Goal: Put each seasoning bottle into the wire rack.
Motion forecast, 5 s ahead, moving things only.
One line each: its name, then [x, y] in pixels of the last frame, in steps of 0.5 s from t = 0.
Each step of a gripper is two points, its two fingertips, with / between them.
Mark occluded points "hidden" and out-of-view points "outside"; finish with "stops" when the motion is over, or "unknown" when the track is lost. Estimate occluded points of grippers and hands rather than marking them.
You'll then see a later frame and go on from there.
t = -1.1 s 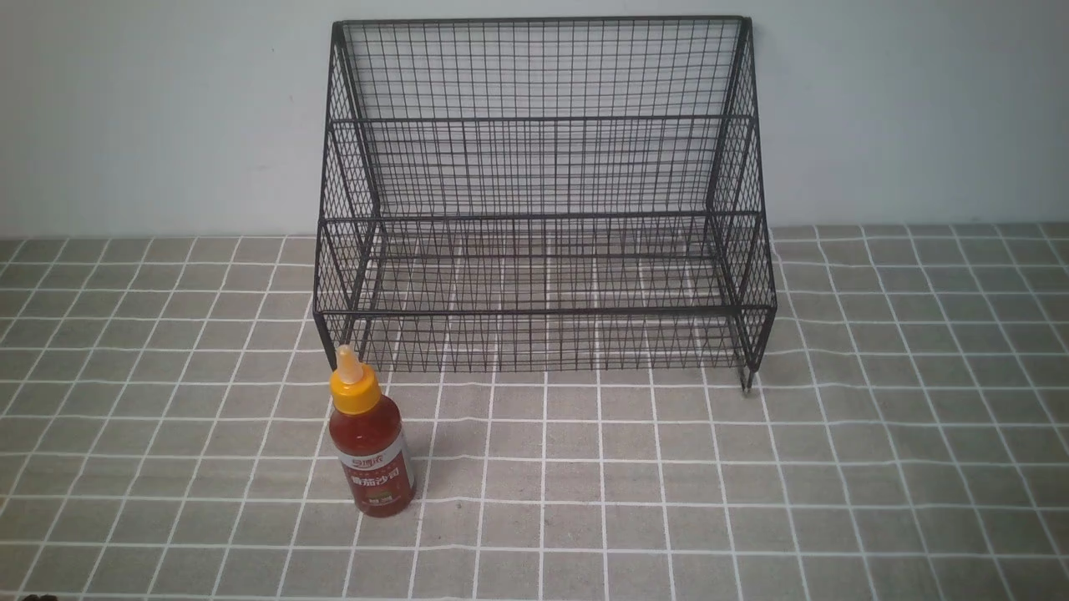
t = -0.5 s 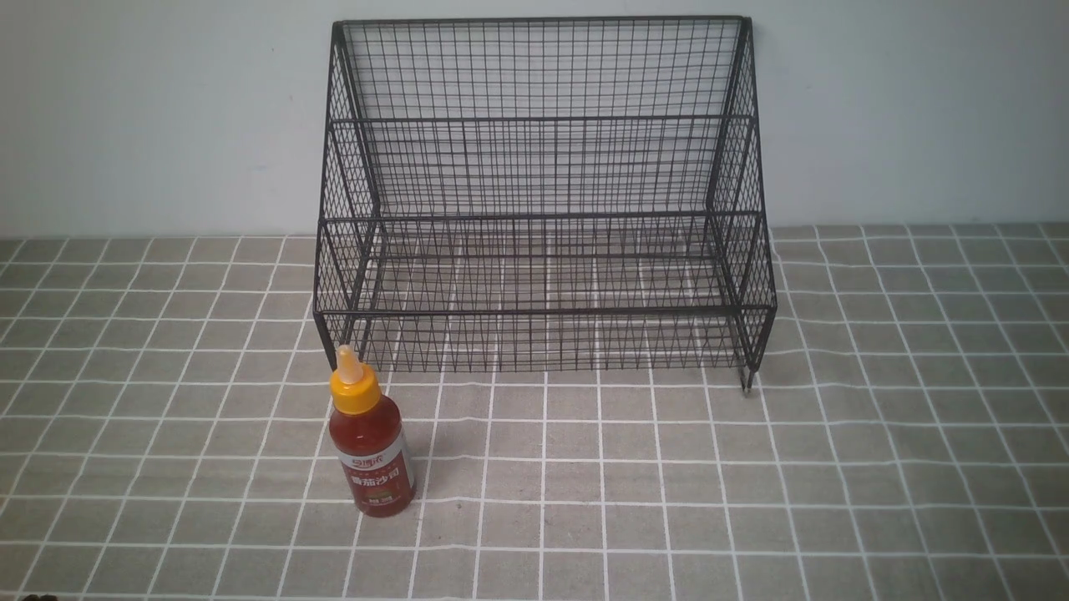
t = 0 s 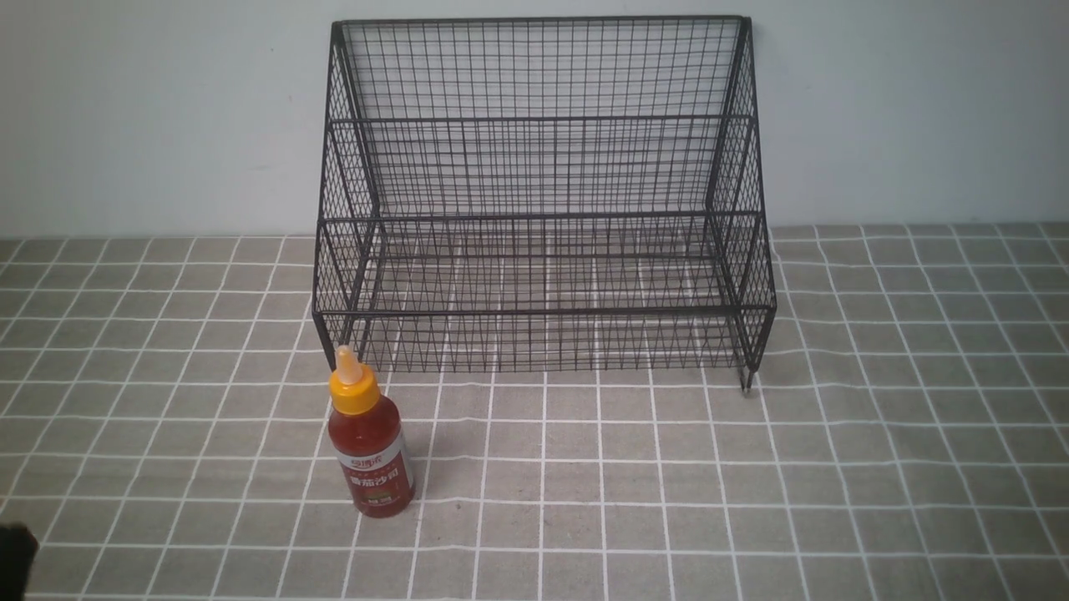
red sauce bottle with yellow cap: [371, 442] [371, 442] [371, 442] [370, 442] [371, 424] [388, 340] [404, 256] [420, 226] [432, 272] [438, 285] [438, 285]
robot's left gripper: [9, 550]/[9, 550] outside [254, 360]/[261, 362] [351, 328]/[417, 359] [345, 345]/[413, 364] [344, 308]/[378, 313] [367, 52]/[406, 63] [436, 135]/[468, 145] [447, 200]/[482, 212] [408, 175]/[475, 198] [213, 152]/[216, 153]

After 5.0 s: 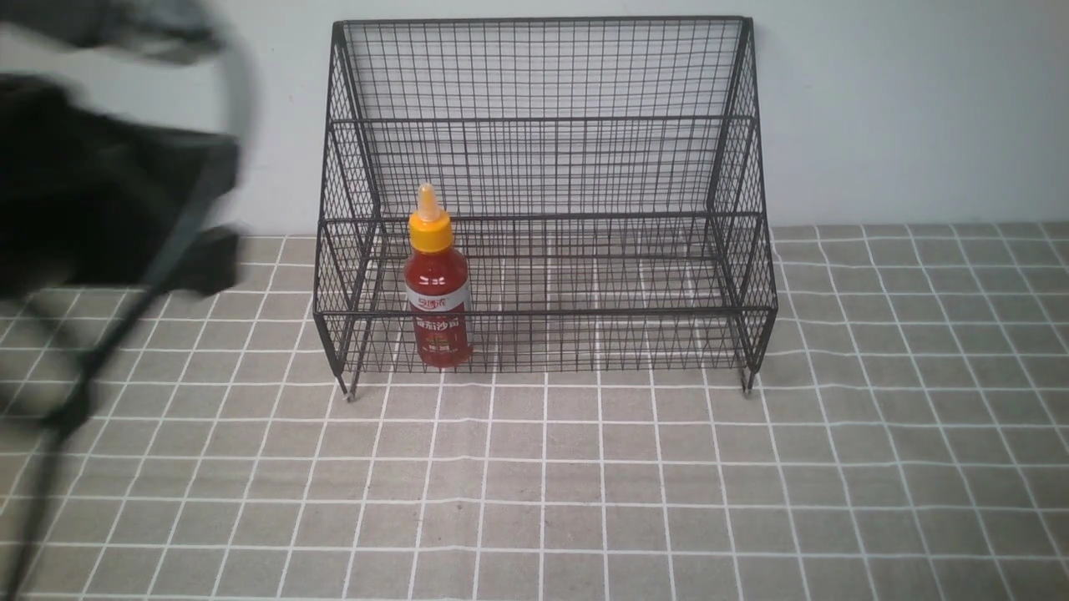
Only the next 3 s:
robot's left gripper: [213, 152]/[216, 153] outside outside outside stops

